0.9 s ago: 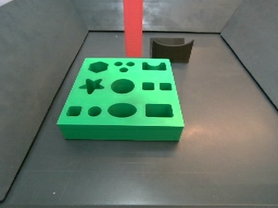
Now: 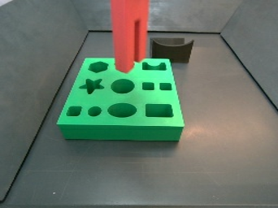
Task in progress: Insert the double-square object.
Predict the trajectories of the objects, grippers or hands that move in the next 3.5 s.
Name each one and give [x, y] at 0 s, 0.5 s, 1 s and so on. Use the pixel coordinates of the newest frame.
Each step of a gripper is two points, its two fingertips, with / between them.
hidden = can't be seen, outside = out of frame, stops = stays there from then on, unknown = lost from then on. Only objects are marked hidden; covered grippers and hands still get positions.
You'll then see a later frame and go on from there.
red double-square peg: [129, 26] [139, 26] [149, 27] [157, 38] [160, 48] [159, 54] [159, 63] [159, 69]
robot gripper: outside outside [165, 10]/[160, 6] [167, 27]/[164, 21] [168, 41]/[166, 34] [167, 48]/[165, 41] [167, 57]/[165, 50] [166, 64]/[165, 57]

